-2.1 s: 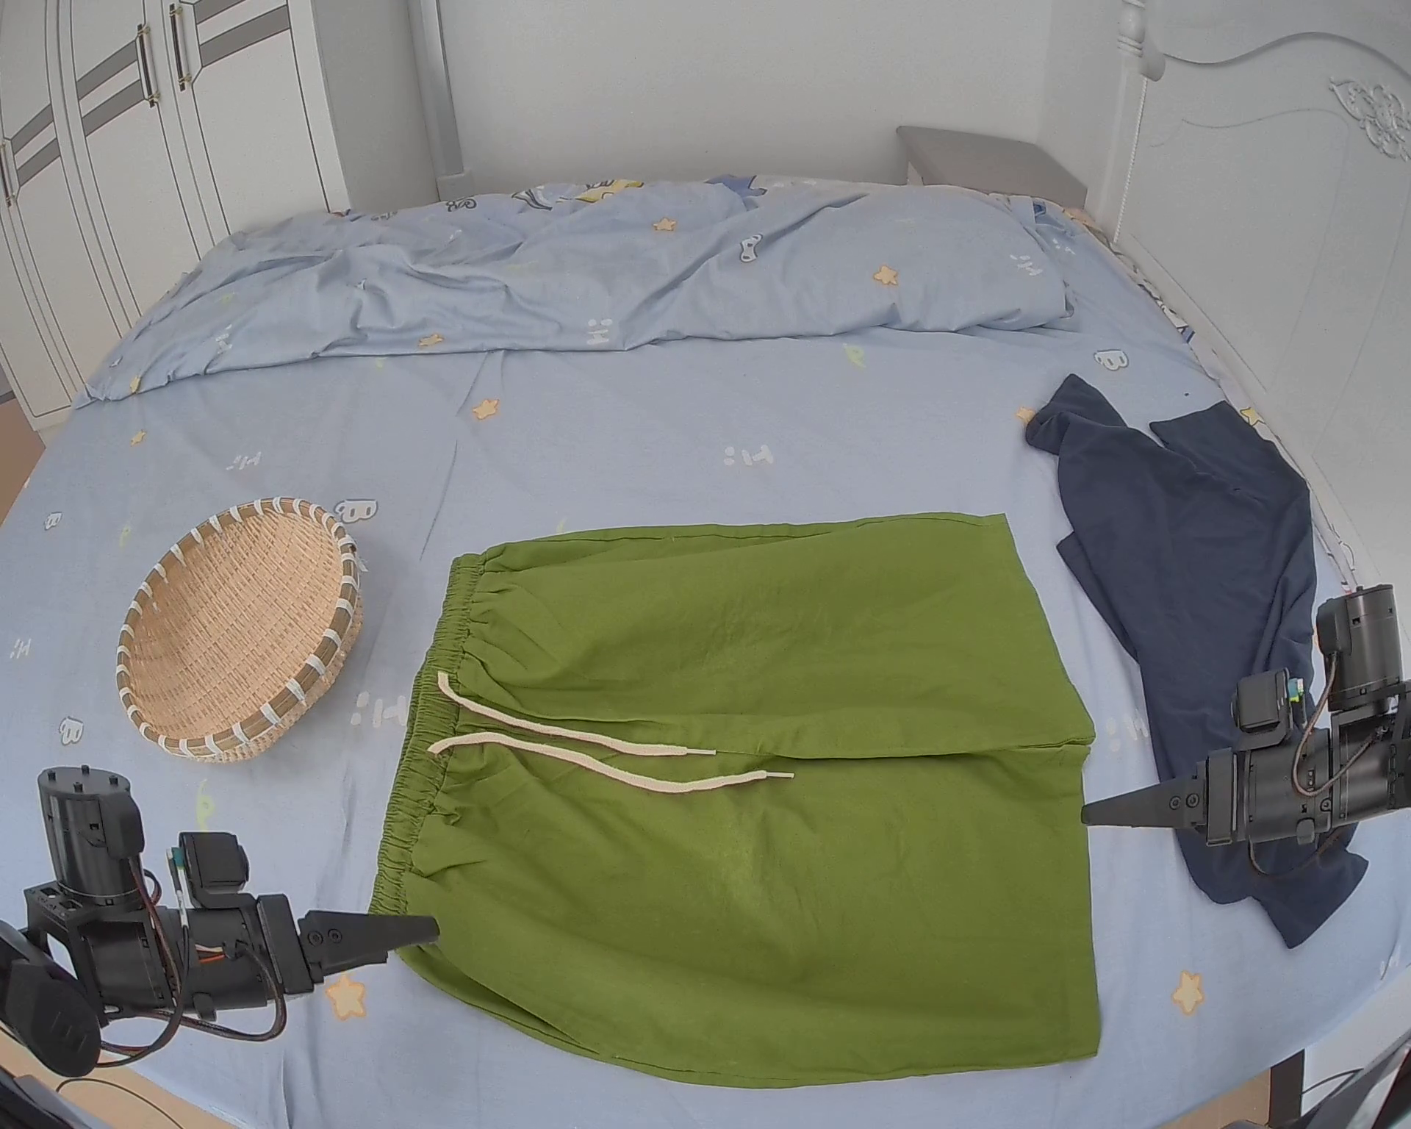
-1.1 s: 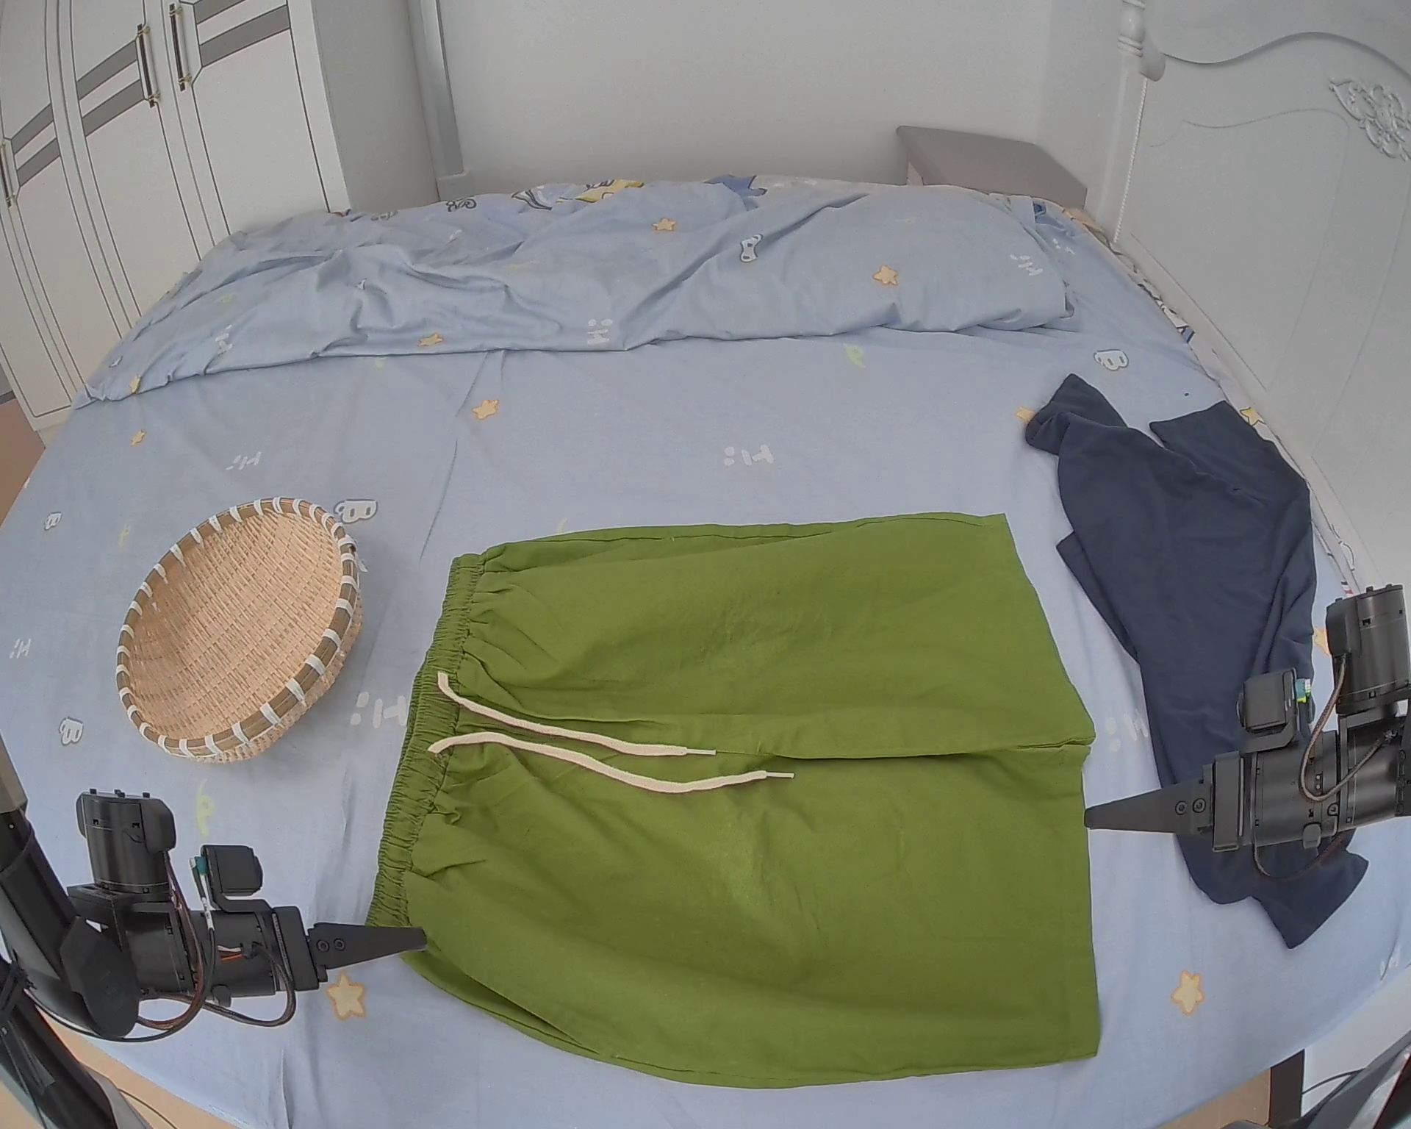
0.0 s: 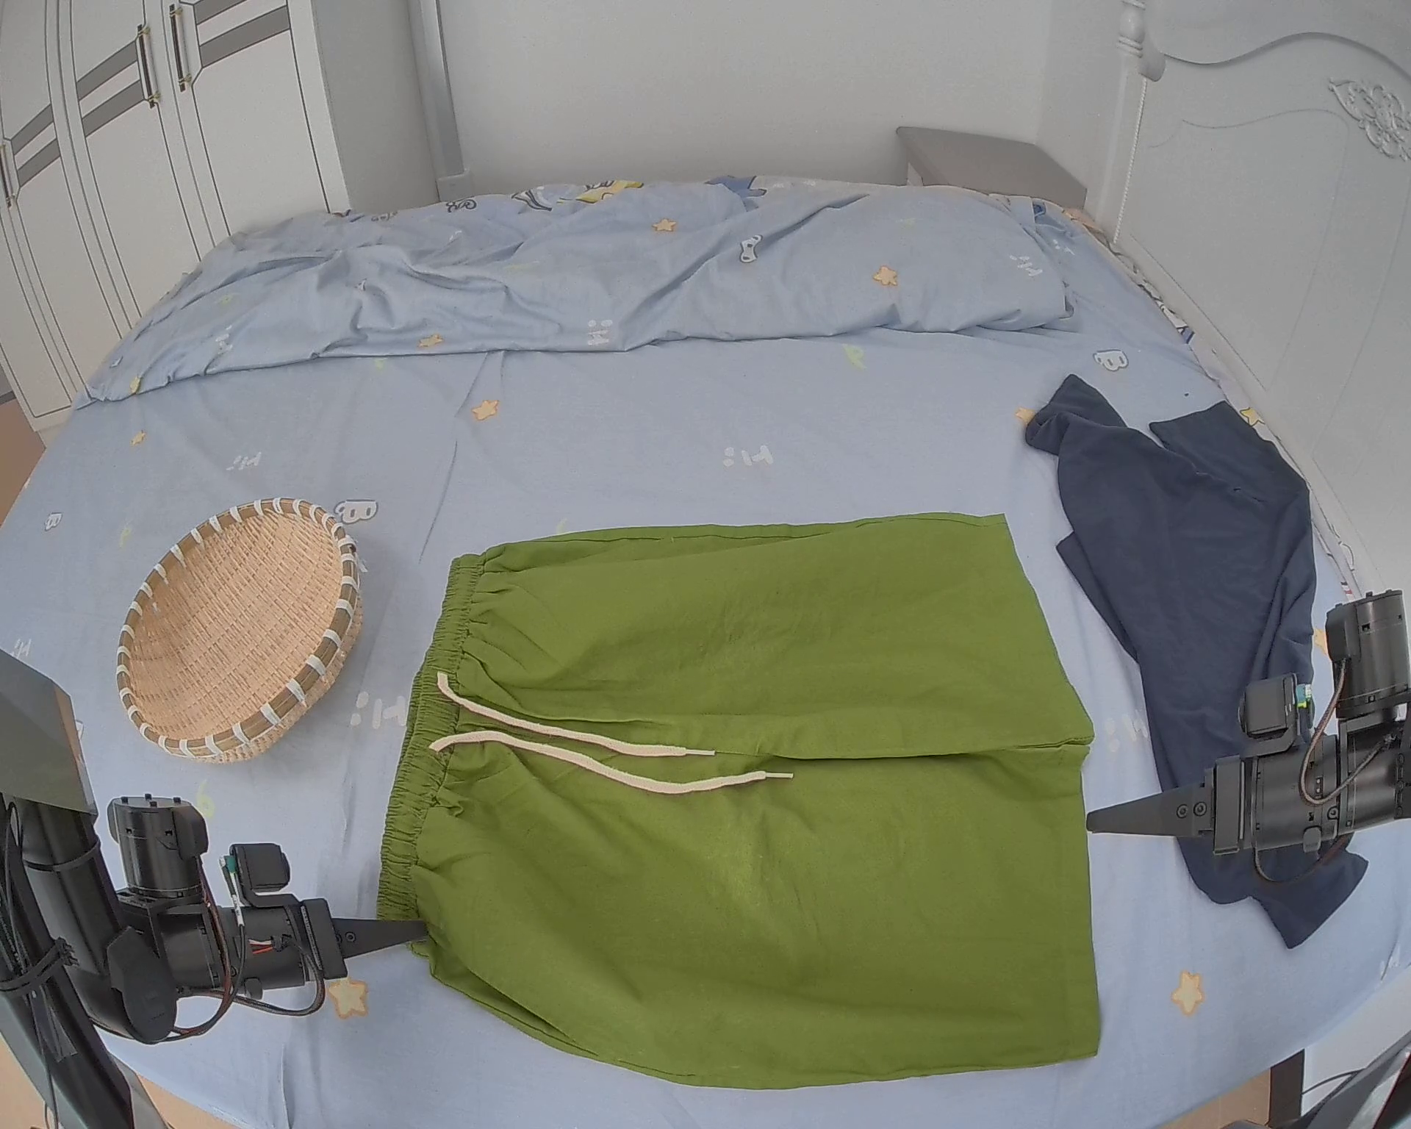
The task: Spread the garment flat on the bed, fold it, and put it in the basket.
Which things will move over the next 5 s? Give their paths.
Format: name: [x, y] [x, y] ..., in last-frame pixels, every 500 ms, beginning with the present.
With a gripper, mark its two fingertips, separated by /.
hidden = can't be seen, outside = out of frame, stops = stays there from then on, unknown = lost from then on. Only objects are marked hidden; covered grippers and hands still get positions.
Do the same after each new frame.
green shorts: [756, 798] [754, 803] [745, 803] [745, 803] [745, 803] [745, 803] [746, 805] [749, 811] [752, 839] [753, 866] [744, 851]
robot's left gripper: [408, 924]/[416, 922] [392, 956]/[396, 953] [365, 940]/[369, 937] [363, 937]/[367, 935] [364, 939]/[369, 937] [365, 940]/[369, 938] [365, 940]/[370, 938] [366, 943]/[370, 941] [366, 1011]/[371, 1009] [355, 1068]/[360, 1067] [350, 1060]/[355, 1058]
robot's right gripper: [1085, 824]/[1128, 819] [1092, 881]/[1137, 871] [1082, 1036]/[1123, 1012] [1037, 1064]/[1081, 1039] [1021, 1101]/[1066, 1074] [1013, 1080]/[1058, 1056] [1028, 1063]/[1058, 1049] [1045, 1067]/[1050, 1065] [1075, 1107]/[1079, 1105] outside [1117, 1051]/[1121, 1049]

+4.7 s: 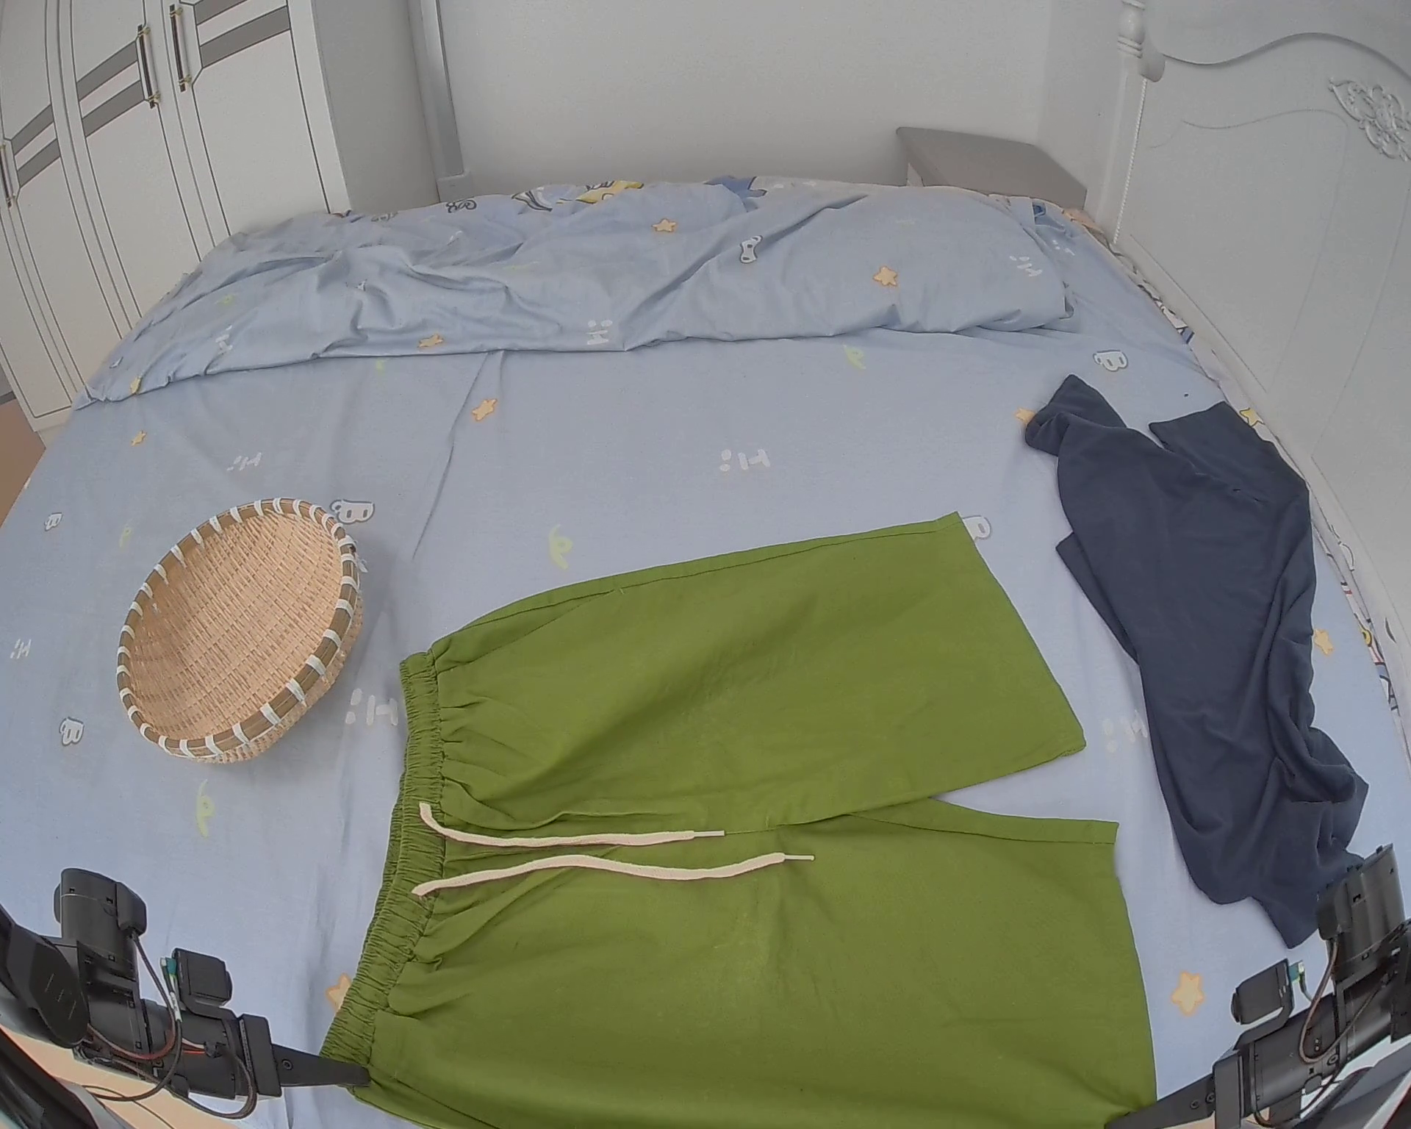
green shorts: [752, 873] [739, 836] [749, 758] [761, 701] [754, 687] [744, 689] [754, 676] [753, 669] [747, 672] [742, 677] [736, 681]
robot's left gripper: [352, 1068]/[357, 1067] [342, 1015]/[347, 1010] [326, 843]/[330, 833] [354, 733]/[359, 721] [370, 697]/[375, 686] [368, 671]/[373, 660] [375, 675]/[380, 664] [376, 669]/[381, 659] [381, 671]/[386, 661] [378, 678]/[400, 634] [384, 690]/[430, 599]
robot's right gripper: [1102, 1128]/[1107, 1126] [1136, 958]/[1139, 957] [1149, 691]/[1152, 694] [1089, 537]/[1094, 542] [1055, 489]/[1061, 495] [1028, 541]/[1034, 546] [1018, 502]/[1024, 506] [1013, 479]/[1019, 482] [1018, 485]/[1023, 488] [1012, 494]/[1021, 500] [976, 510]/[1029, 538]

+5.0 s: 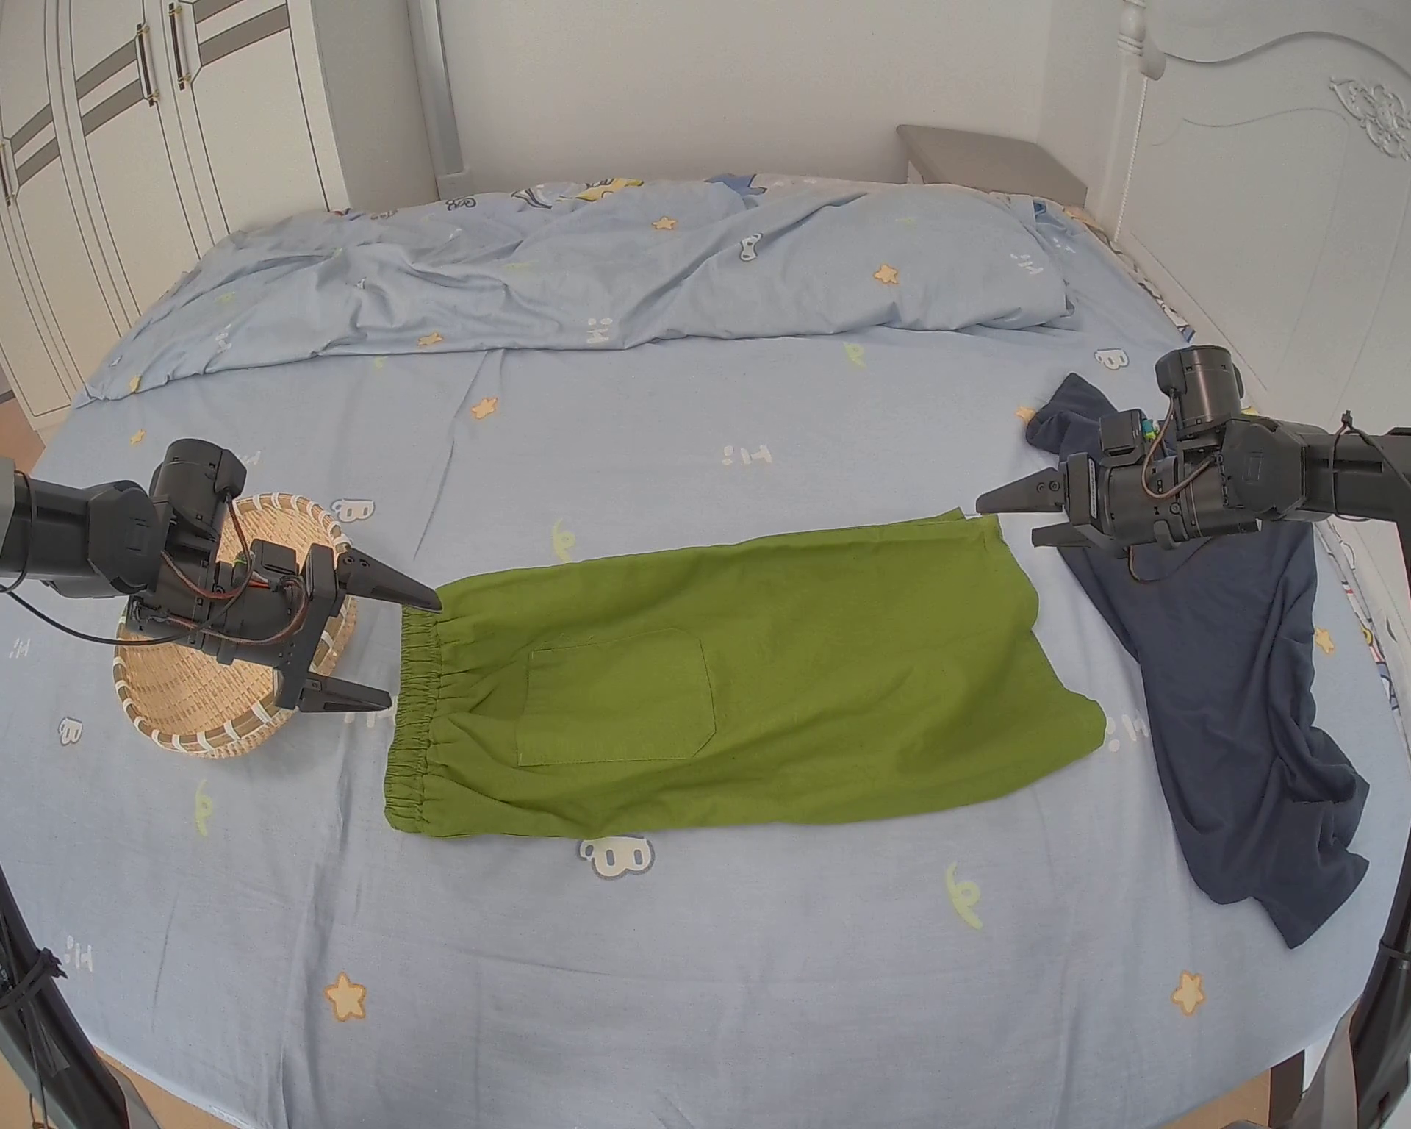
green shorts: [736, 681] [736, 681] [735, 680] [734, 679] [734, 679] [734, 679] [734, 679] [734, 679] [734, 679] [734, 679] [702, 670]
robot's left gripper: [384, 690]/[430, 599] [449, 638]/[497, 547] [449, 622]/[498, 538] [429, 626]/[477, 541] [402, 688]/[455, 605] [367, 751]/[421, 692] [389, 764]/[442, 711] [416, 759]/[461, 702] [426, 754]/[469, 699] [449, 726]/[456, 716] [402, 679]/[408, 667]
robot's right gripper: [976, 510]/[1029, 538] [994, 568]/[1043, 596] [1017, 563]/[1058, 598] [998, 585]/[1041, 619] [958, 660]/[1006, 692] [989, 657]/[1035, 696] [1004, 630]/[1049, 670] [1013, 604]/[1057, 644] [1016, 600]/[1059, 640] [1014, 597]/[1058, 637] [1009, 580]/[1055, 617]

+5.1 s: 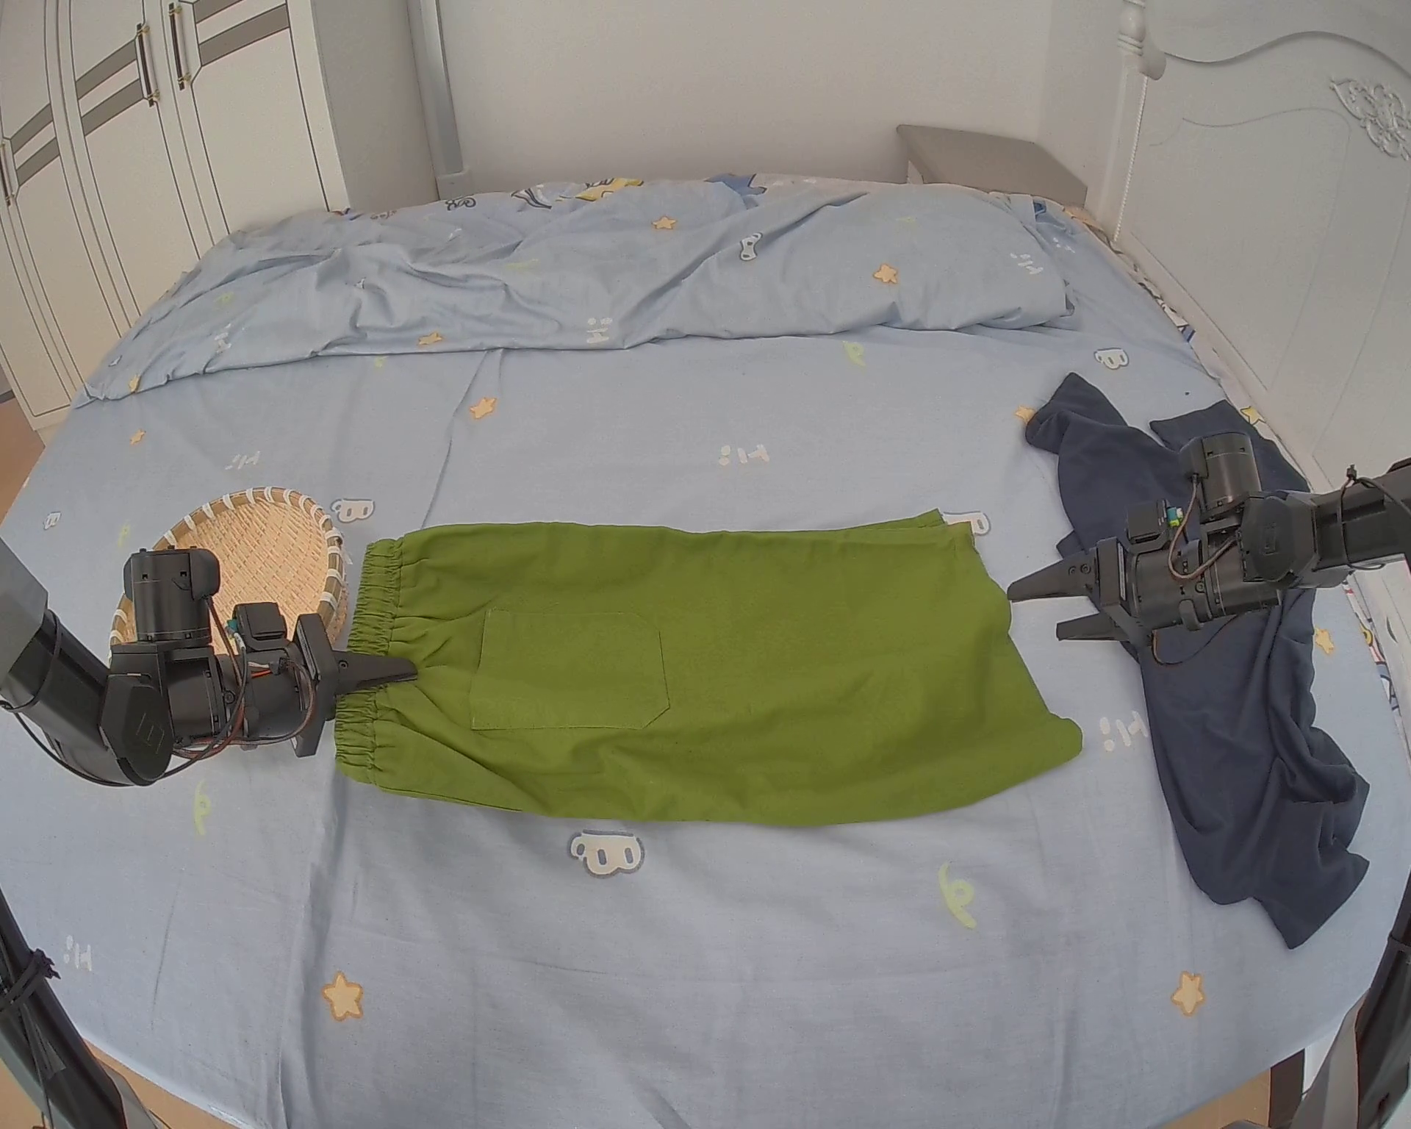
green shorts: [694, 668] [688, 668] [688, 673] [688, 675] [689, 675] [702, 679] [727, 723] [729, 828] [714, 898] [706, 906] [671, 903]
robot's left gripper: [398, 674]/[403, 662] [394, 666]/[399, 654] [394, 665]/[400, 653] [395, 664]/[401, 653] [396, 666]/[401, 654] [398, 671]/[403, 659] [391, 701]/[397, 688] [379, 820]/[386, 809] [349, 907]/[357, 899] [349, 891]/[357, 883] [316, 886]/[325, 878]
robot's right gripper: [1005, 597]/[1052, 631] [961, 642]/[1008, 668] [932, 673]/[980, 697] [932, 678]/[970, 708] [965, 684]/[972, 690] [983, 676]/[986, 679] [1041, 669]/[1045, 673] [1053, 834]/[1056, 836] [1038, 934]/[1041, 934] [1027, 923]/[1045, 925] [1056, 838]/[1092, 849]

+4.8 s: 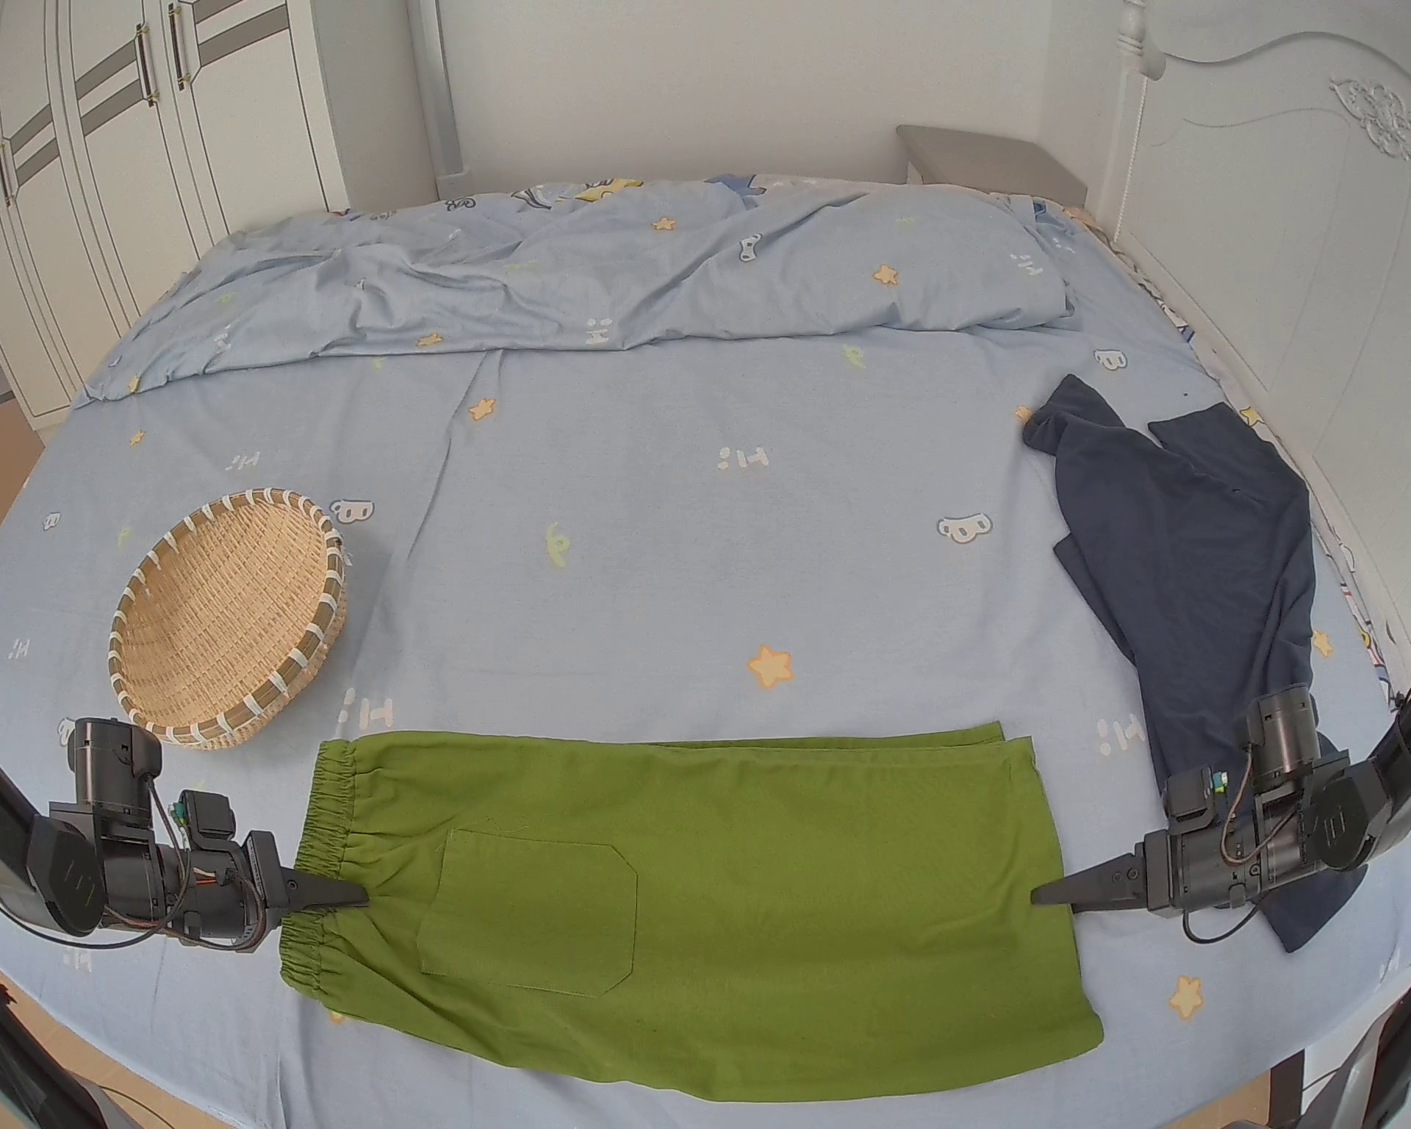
green shorts: [701, 909] [626, 894] [568, 874] [597, 872] [665, 879] [726, 891] [739, 910] [750, 915] stops
robot's left gripper: [347, 893]/[355, 886] [264, 842]/[274, 834] [195, 776]/[208, 768] [305, 753]/[324, 746] [555, 804]/[584, 805] [770, 839]/[803, 835] [788, 888]/[891, 881] [748, 853]/[909, 815] [526, 879]/[599, 848] [513, 922]/[564, 901] [586, 935]/[645, 913]
robot's right gripper: [1031, 897]/[1066, 904] [1096, 710]/[1129, 736] [1126, 621]/[1155, 655] [1134, 613]/[1161, 646] [1129, 619]/[1156, 652] [1099, 651]/[1132, 679] [1090, 659]/[1124, 687] [1090, 656]/[1124, 683] [1111, 638]/[1140, 665] [1126, 635]/[1150, 658] [1128, 633]/[1152, 656]

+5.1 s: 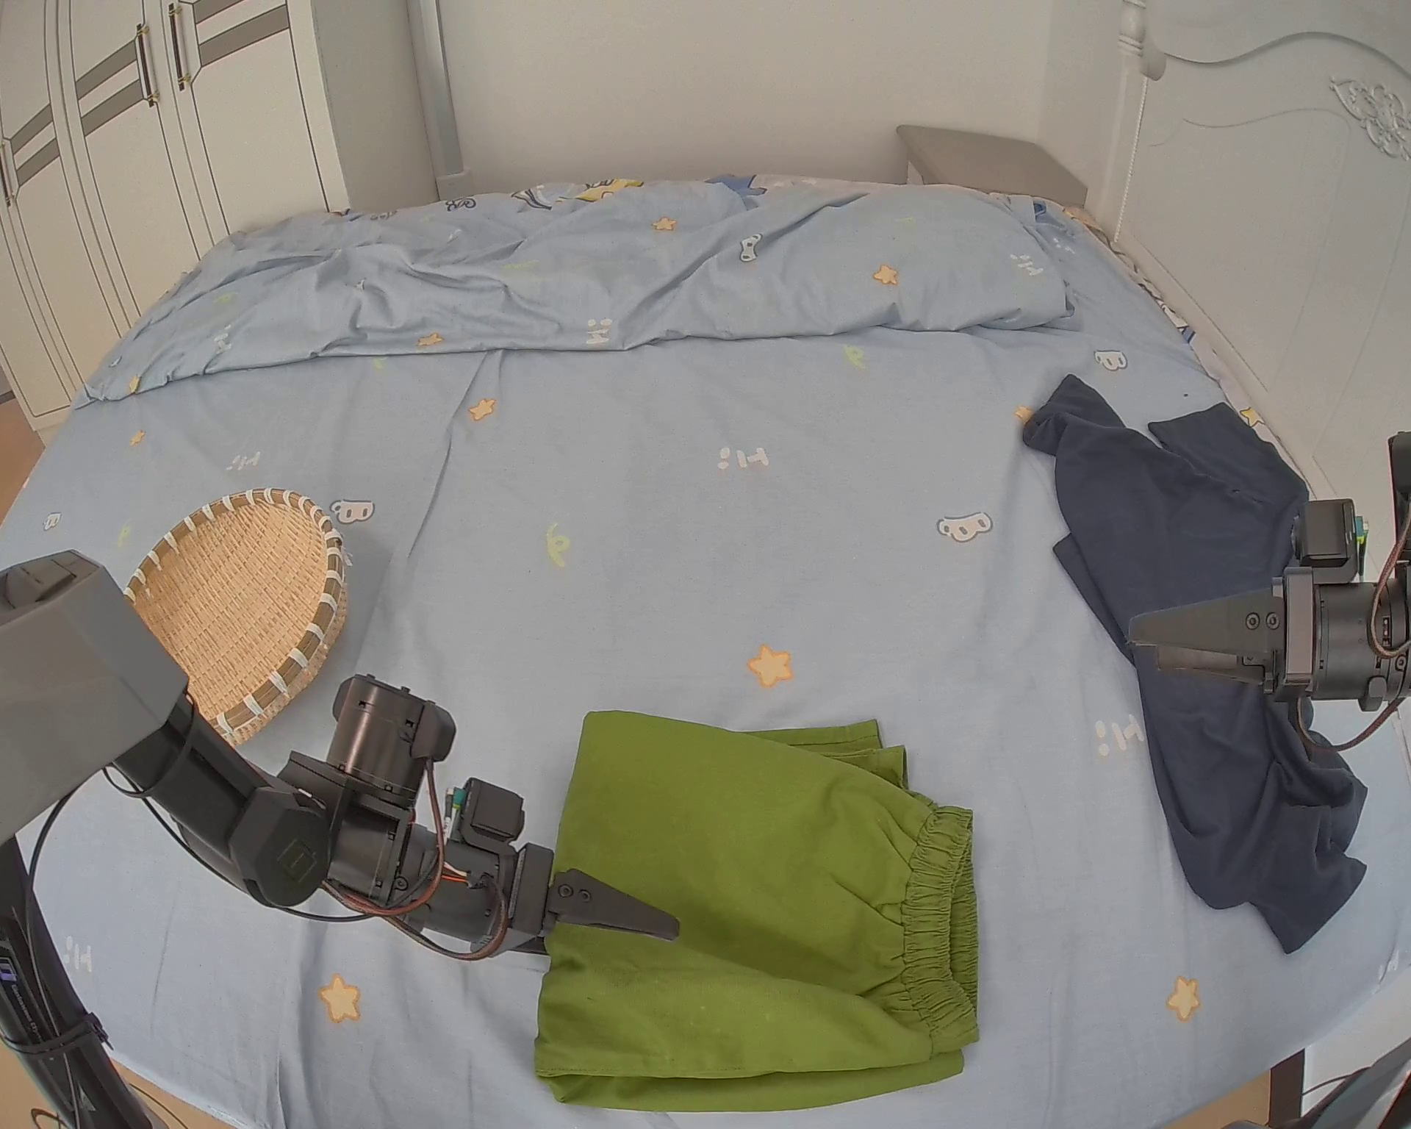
green shorts: [750, 915] [753, 912] [704, 856] [619, 820] [605, 815] [608, 814] [631, 830] [630, 791] [620, 671] [570, 501] [507, 472]
woven basket: [227, 617] [227, 617] [227, 617] [224, 621] [281, 625] [353, 630] [404, 640] stops
robot's left gripper: [605, 943]/[666, 921] [651, 948]/[669, 941] [614, 869]/[620, 865] [529, 809]/[535, 804] [491, 769]/[496, 764] [505, 781]/[511, 776] [594, 848]/[602, 847] [612, 786]/[621, 789] [583, 604]/[592, 608] [510, 382]/[517, 380] [336, 338]/[342, 335]

